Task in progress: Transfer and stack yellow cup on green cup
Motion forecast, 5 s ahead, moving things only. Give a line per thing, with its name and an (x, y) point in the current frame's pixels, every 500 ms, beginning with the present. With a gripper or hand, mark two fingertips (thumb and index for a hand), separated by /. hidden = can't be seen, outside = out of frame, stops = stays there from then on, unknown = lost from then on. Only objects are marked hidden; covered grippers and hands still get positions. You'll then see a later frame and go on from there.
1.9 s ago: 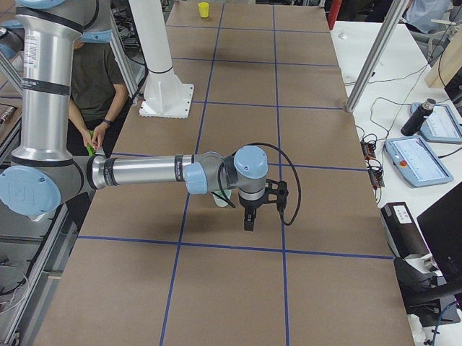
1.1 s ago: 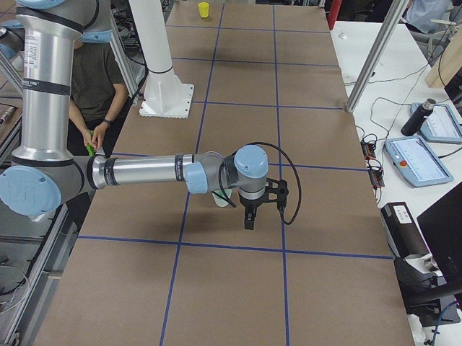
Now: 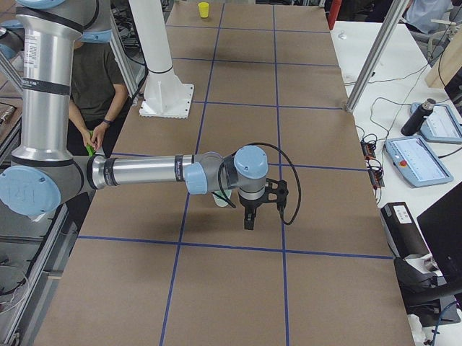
hand on the right: (92, 140)/(95, 149) (90, 138)/(93, 146) (79, 127)/(79, 135) (72, 110)/(69, 116) (73, 104)/(71, 110) (80, 120)/(82, 128) (88, 136)/(93, 146) (90, 140)/(96, 151) stops
robot's left gripper: outside outside/(252, 0) outside/(252, 1) outside/(249, 2) outside/(246, 3) (248, 3)/(249, 8) (248, 7)/(250, 13) (247, 13)/(253, 19) (248, 17)/(256, 23) (243, 16)/(253, 22) (235, 11)/(246, 16)

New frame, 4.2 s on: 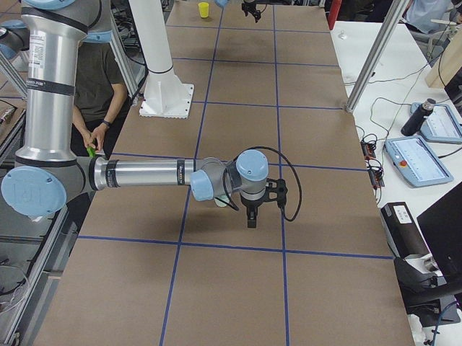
robot's left gripper: (246, 16)/(255, 23) (239, 14)/(249, 20) (232, 10)/(243, 14) (224, 10)/(235, 12) (217, 8)/(228, 7) (209, 12)/(220, 10) (203, 12)/(214, 10) (200, 12)/(211, 10) stops
robot's right gripper: (252, 200)/(252, 223) (254, 196)/(254, 219) (255, 193)/(256, 215) (259, 187)/(260, 210) (259, 186)/(261, 208) (258, 185)/(260, 207) (257, 184)/(259, 206) (257, 182)/(259, 204) (257, 181)/(259, 203) stops

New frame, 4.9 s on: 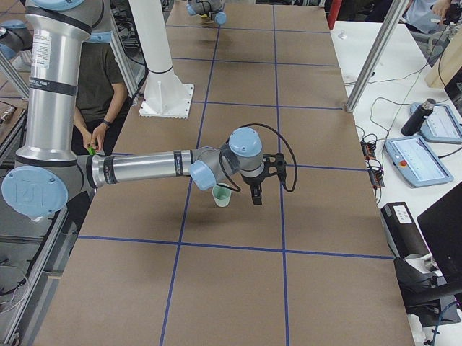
yellow cup: hidden hidden hidden hidden hidden hidden hidden hidden (233, 6) (242, 12) (259, 22)
robot's left gripper: (199, 10)/(209, 8) (197, 11)/(207, 9) (196, 10)/(207, 8) (196, 10)/(206, 9) (196, 10)/(204, 9) (196, 6)/(204, 6) outside outside/(209, 0) (215, 5)/(223, 6) (234, 7)/(243, 9) (255, 13)/(264, 16)
robot's right gripper: (257, 178)/(259, 200) (257, 177)/(259, 199) (257, 177)/(259, 199) (257, 176)/(260, 198) (257, 174)/(260, 197) (257, 173)/(259, 196) (256, 174)/(258, 196) (257, 175)/(257, 197) (258, 174)/(258, 196) (260, 171)/(260, 193) (261, 168)/(262, 190)

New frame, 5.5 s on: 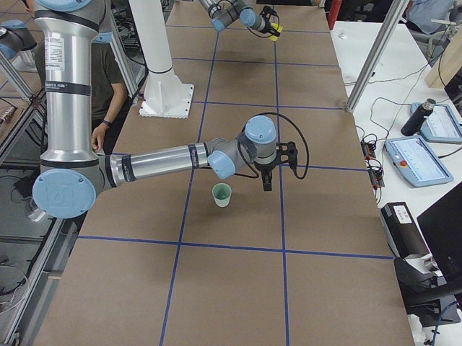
yellow cup: (275, 32) (276, 50) (277, 68) (275, 81) (273, 86) hidden hidden hidden hidden (253, 99) (253, 99)
robot's left gripper: (271, 29)/(278, 34) (277, 54)/(282, 60) (281, 68)/(281, 74) (276, 81)/(272, 87) (274, 93)/(268, 99) (268, 96)/(260, 101) (266, 97)/(257, 102) stops
robot's right gripper: (266, 166)/(268, 187) (275, 160)/(277, 181) (277, 150)/(279, 170) (281, 123)/(282, 142) (281, 104)/(282, 122) (272, 98)/(273, 116) (266, 96)/(267, 114) (265, 94)/(265, 112) (261, 94)/(261, 111) (260, 95)/(260, 110) (259, 98)/(259, 107)

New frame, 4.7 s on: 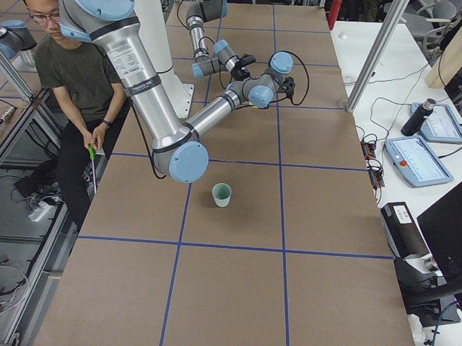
yellow cup: (253, 99) (253, 99) (252, 98) (252, 97) (256, 105) (266, 123) (276, 141) (258, 156) (240, 172) (230, 180) (227, 182)
robot's left gripper: (263, 97)/(255, 101) (262, 97)/(254, 102) (262, 98)/(253, 102) (262, 96)/(252, 102) (261, 93)/(249, 98) (263, 91)/(252, 97) (280, 86)/(273, 93) (299, 74)/(297, 81) (304, 55)/(303, 63) (300, 37)/(298, 44) (293, 27)/(289, 31)
robot's right gripper: (260, 97)/(260, 108) (259, 98)/(259, 106) (259, 99)/(259, 103) (259, 101)/(259, 101) (263, 100)/(263, 101) (285, 111)/(285, 111) (277, 145)/(277, 146) (247, 176)/(247, 177) (233, 183)/(233, 183) stops

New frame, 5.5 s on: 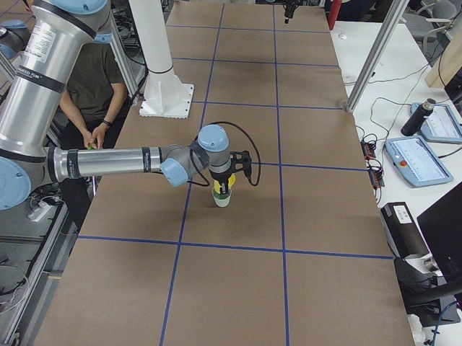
yellow cup: (224, 183) (223, 188) (222, 192) stops
robot's left gripper: (289, 20)/(285, 24) (288, 18)/(283, 23) (285, 18)/(281, 22) (276, 12)/(271, 18) (264, 3)/(259, 9) outside/(253, 4) outside/(251, 2) outside/(254, 1) stops
robot's right gripper: (226, 187)/(226, 187) (225, 189)/(225, 190) (226, 191)/(226, 192) (227, 183)/(228, 198) (244, 180)/(244, 201) (254, 184)/(254, 206) (255, 189)/(254, 212) (258, 195)/(259, 217) (265, 197)/(266, 220) stops

